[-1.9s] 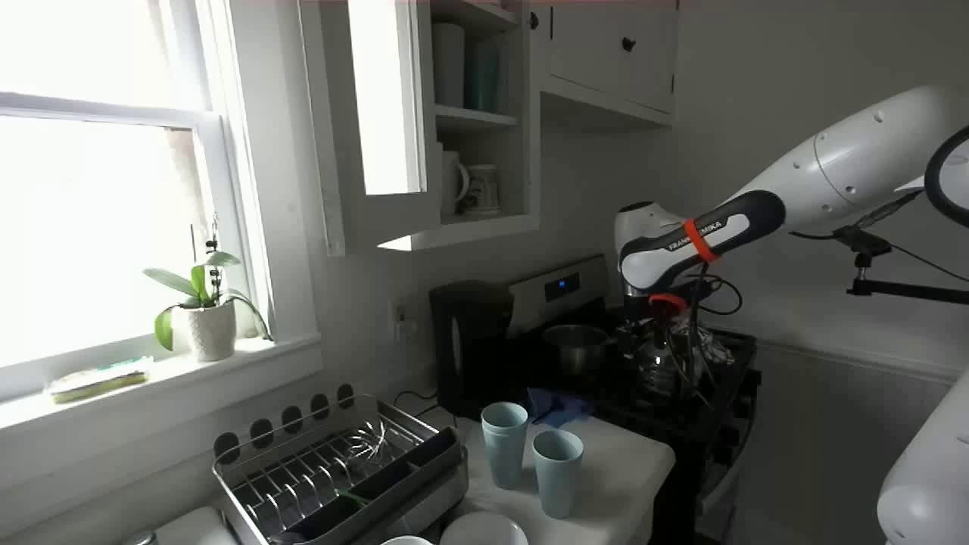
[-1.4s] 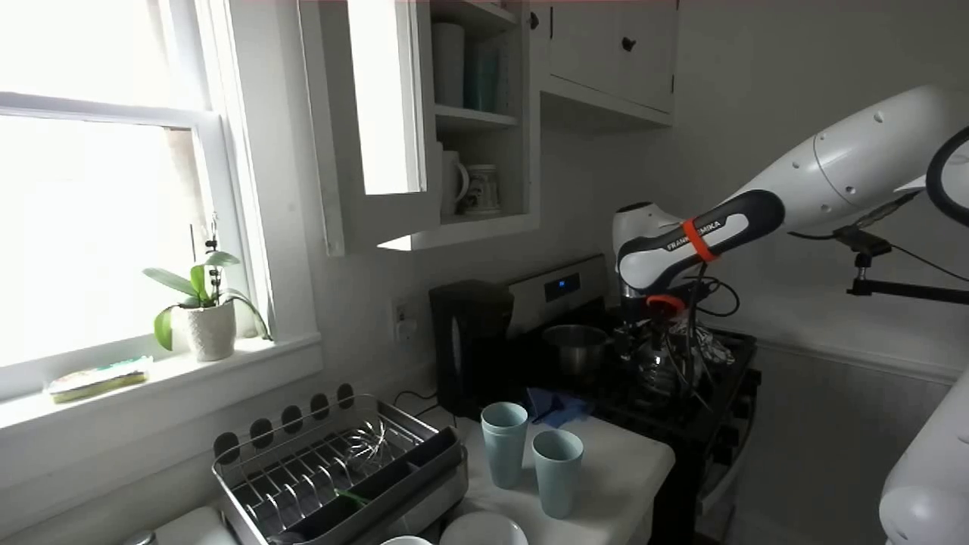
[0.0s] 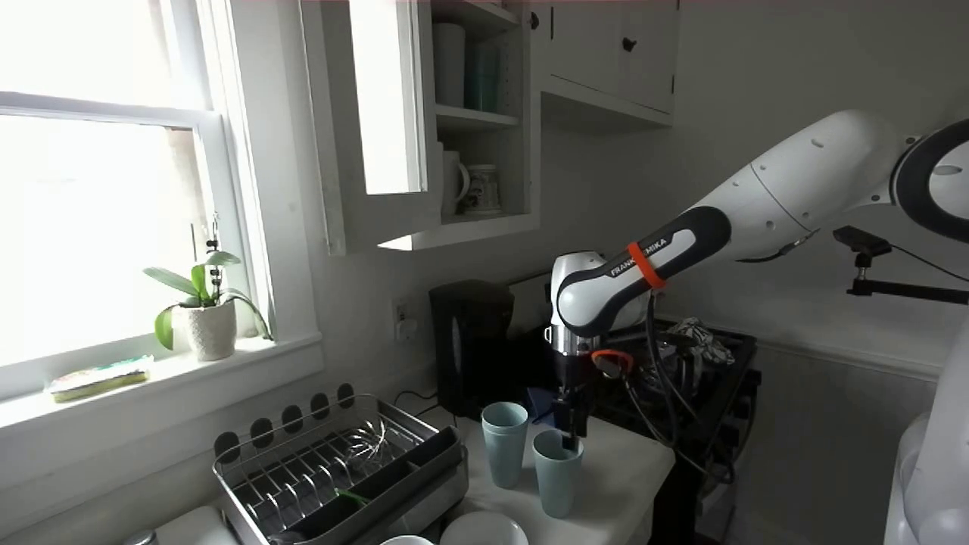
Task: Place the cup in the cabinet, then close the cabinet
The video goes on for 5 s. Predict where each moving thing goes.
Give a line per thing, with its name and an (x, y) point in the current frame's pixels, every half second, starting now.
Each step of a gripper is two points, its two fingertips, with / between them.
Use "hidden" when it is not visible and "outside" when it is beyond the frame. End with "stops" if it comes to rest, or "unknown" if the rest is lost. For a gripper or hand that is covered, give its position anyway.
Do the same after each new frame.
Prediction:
light blue plastic cup: (557, 472) (568, 470) (576, 443) (601, 368) (603, 365) (585, 321) (565, 252) (545, 200) (518, 172) (496, 171) (490, 177)
gripper: (581, 434)/(569, 446) (578, 440)/(576, 443) (582, 422)/(582, 422) (607, 344)/(607, 345) (610, 339)/(609, 340) (596, 302)/(595, 302) (584, 233)/(583, 233) (573, 179)/(572, 179) (541, 160)/(540, 159) (518, 162)/(516, 162) (515, 170)/(513, 170)

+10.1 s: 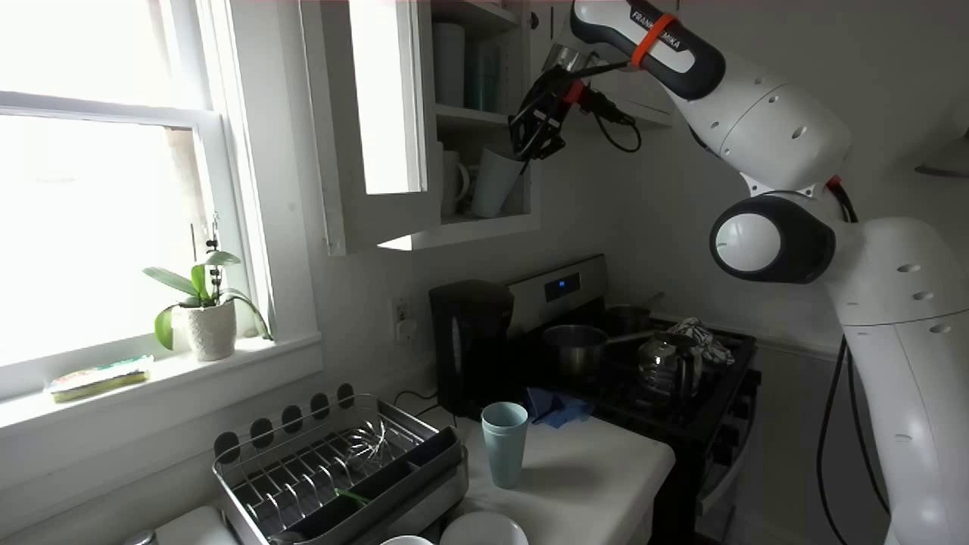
light blue plastic cup: (497, 182) (499, 182) (494, 182) (489, 182) (475, 183) (467, 183) stops
gripper: (520, 174)/(518, 173) (522, 180)/(514, 177) (532, 194)/(504, 185) (532, 189)/(496, 178) (510, 187)/(473, 177) (505, 186)/(475, 179) (510, 178)/(473, 170) (514, 161)/(478, 153) (513, 146)/(478, 138) (515, 128)/(480, 120) (521, 116)/(486, 109)

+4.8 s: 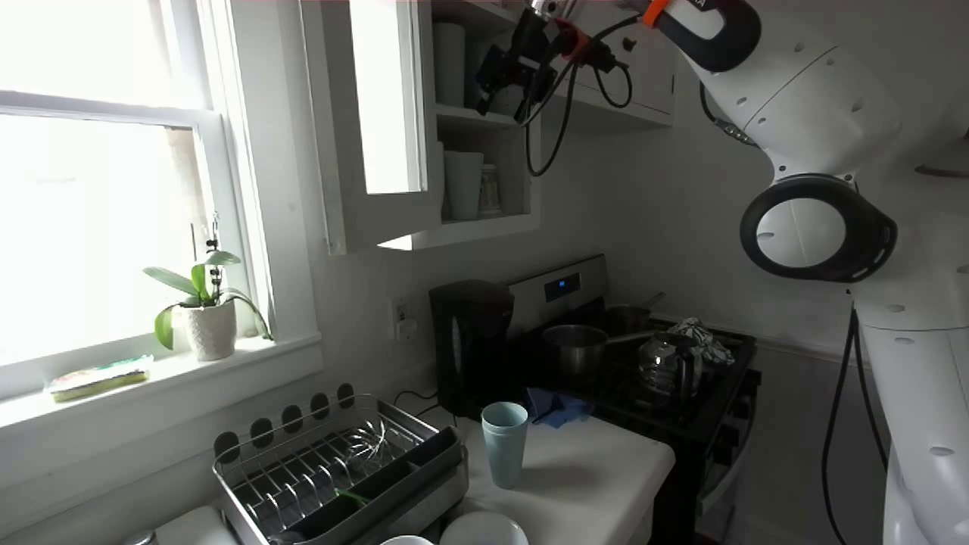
gripper: (518, 121)/(484, 113) (538, 106)/(503, 102) (550, 96)/(519, 92) (521, 100)/(490, 100) (499, 89)/(464, 88) (473, 100)/(435, 101) (456, 101)/(416, 102) (425, 82)/(377, 78) (382, 95)/(326, 97) (386, 70)/(326, 80) (393, 69)/(334, 84)

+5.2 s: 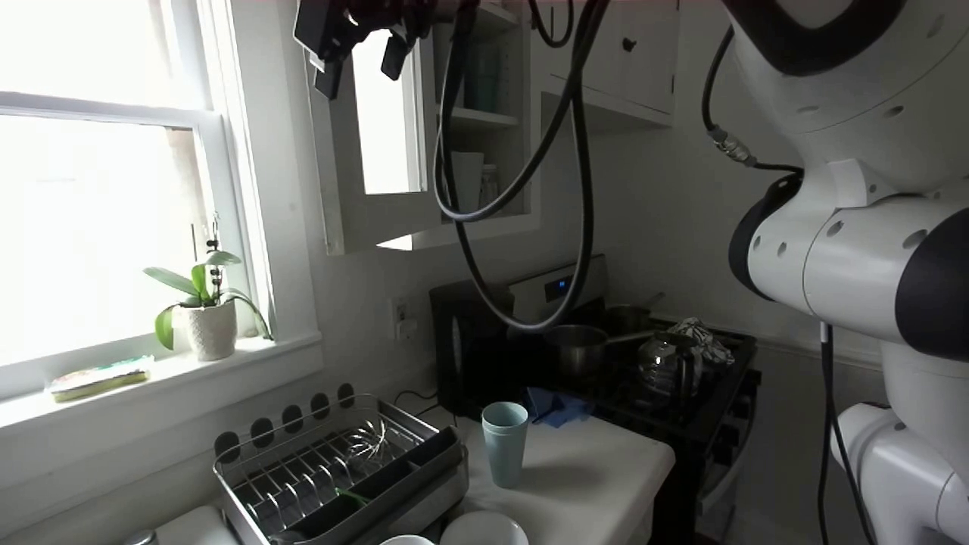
white glass-paned cabinet door: (372, 121) (374, 121) (388, 121) (420, 121) (454, 119) (479, 117) (493, 116) (499, 115) (500, 115) (503, 115) (508, 114)
gripper: (392, 73)/(332, 89) (377, 68)/(316, 85) (395, 65)/(336, 85) (464, 49)/(409, 77) (520, 29)/(469, 63) (578, 14)/(524, 55) (619, 5)/(561, 49) outside/(539, 43) outside/(492, 26) (531, 14)/(513, 26) (547, 14)/(547, 14)

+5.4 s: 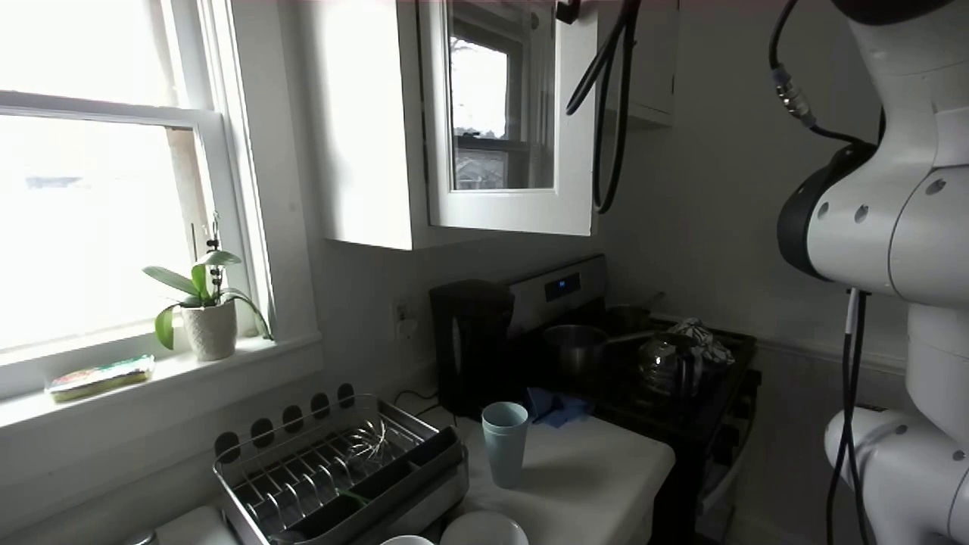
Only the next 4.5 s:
white glass-paned cabinet door: (512, 114) (515, 113) (518, 112) (518, 111) (519, 111) (517, 110) (510, 109) (505, 109) (500, 109) (492, 109)
gripper: (571, 16)/(570, 16) (584, 17)/(584, 18) (584, 24)/(583, 24) (588, 36)/(588, 36) (566, 45)/(565, 45) (576, 59)/(576, 59) (586, 66)/(586, 67) (575, 72)/(575, 72) (569, 75)/(569, 75) (561, 86)/(561, 86)

